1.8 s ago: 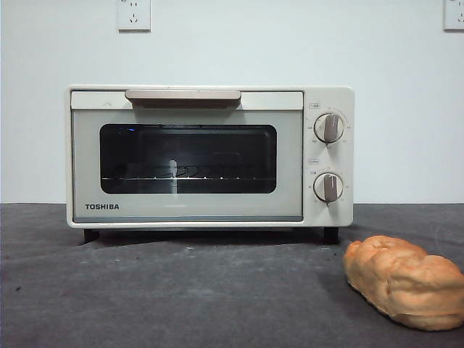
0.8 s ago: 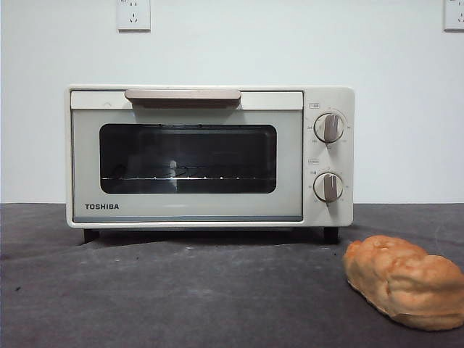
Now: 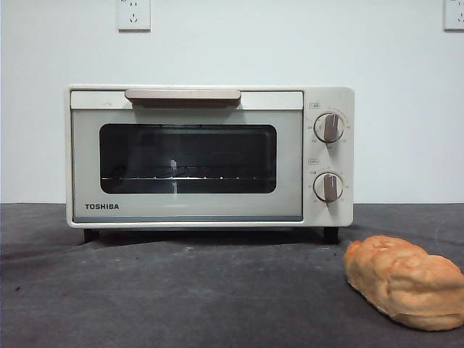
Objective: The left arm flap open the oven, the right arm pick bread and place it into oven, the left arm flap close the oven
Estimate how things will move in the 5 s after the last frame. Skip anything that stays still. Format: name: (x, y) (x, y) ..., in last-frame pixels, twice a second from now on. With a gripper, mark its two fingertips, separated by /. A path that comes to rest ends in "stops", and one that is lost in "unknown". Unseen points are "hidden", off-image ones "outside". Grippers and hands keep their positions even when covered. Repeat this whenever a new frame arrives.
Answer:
golden bread loaf: (407, 283) (407, 283) (407, 283) (407, 283) (406, 280) (403, 263) (399, 123) (405, 80) (412, 59) (415, 56) (416, 57)
left gripper: outside outside outside outside outside outside (62, 9)/(66, 5) (123, 39)/(128, 34) (161, 69)/(165, 65) (173, 88)/(178, 85) (182, 94)/(187, 90)
right gripper: outside outside (446, 50)/(463, 69) (391, 182)/(456, 201) (355, 264)/(425, 262) (374, 263)/(403, 260) (369, 125)/(397, 123) (376, 83)/(404, 82) (383, 62)/(410, 62) (386, 60)/(413, 60) (388, 61)/(415, 61)

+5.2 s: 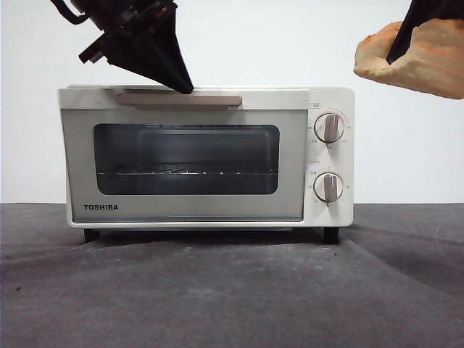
golden bread loaf: (417, 58) (417, 58) (410, 58) (285, 89) (209, 139) (209, 159) (210, 167) stops
oven door with glass window: (186, 154) (176, 175) (173, 244) stops
left gripper: (186, 94)/(191, 91) (165, 151)/(173, 146) (146, 145)/(155, 141) (25, 46)/(30, 42) outside outside outside outside outside outside (2, 138)/(7, 133)
right gripper: (389, 62)/(416, 62) (389, 62)/(416, 62) (381, 62)/(409, 63) (264, 78)/(299, 96) (199, 128)/(225, 138) (198, 153)/(224, 161) (181, 140)/(240, 155) (195, 58)/(260, 76) (254, 0)/(316, 9) (287, 0)/(344, 13) (298, 0)/(354, 18)

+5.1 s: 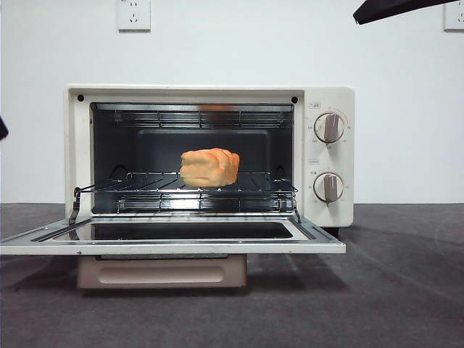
golden bread loaf: (210, 167) (210, 167) (210, 167) (211, 164) (213, 158) (214, 154) (214, 161) stops
oven door with glass window: (173, 244) (173, 244) (173, 244) (174, 234) (178, 194) (185, 156) stops
left gripper: (2, 138)/(7, 133) (1, 229)/(5, 225) (25, 259)/(31, 254) (39, 253)/(44, 248) (59, 223)/(64, 216) (77, 189)/(80, 182) (79, 162)/(83, 156) (68, 82)/(71, 77) (34, 4)/(38, 0) outside outside
right gripper: (301, 0)/(356, 20) (301, 0)/(356, 20) (301, 0)/(356, 20) (301, 0)/(356, 20) (301, 0)/(356, 21) (302, 0)/(357, 21) (302, 0)/(357, 21) (307, 0)/(362, 24) (311, 0)/(367, 25) (312, 0)/(368, 23) (307, 0)/(362, 18)

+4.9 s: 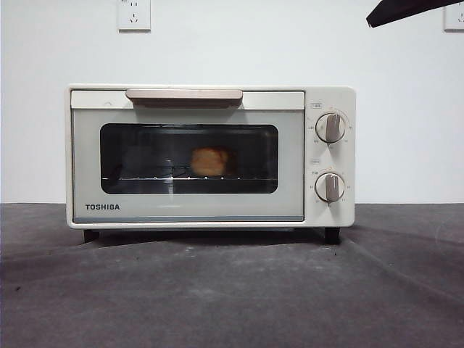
right gripper: (312, 0)/(368, 23) (293, 0)/(348, 4) (293, 0)/(348, 4) (293, 0)/(348, 4) (293, 0)/(348, 4) (293, 0)/(348, 4) (293, 0)/(348, 4) (293, 0)/(348, 4) (293, 0)/(348, 4) (297, 0)/(352, 4) (392, 0)/(449, 11)

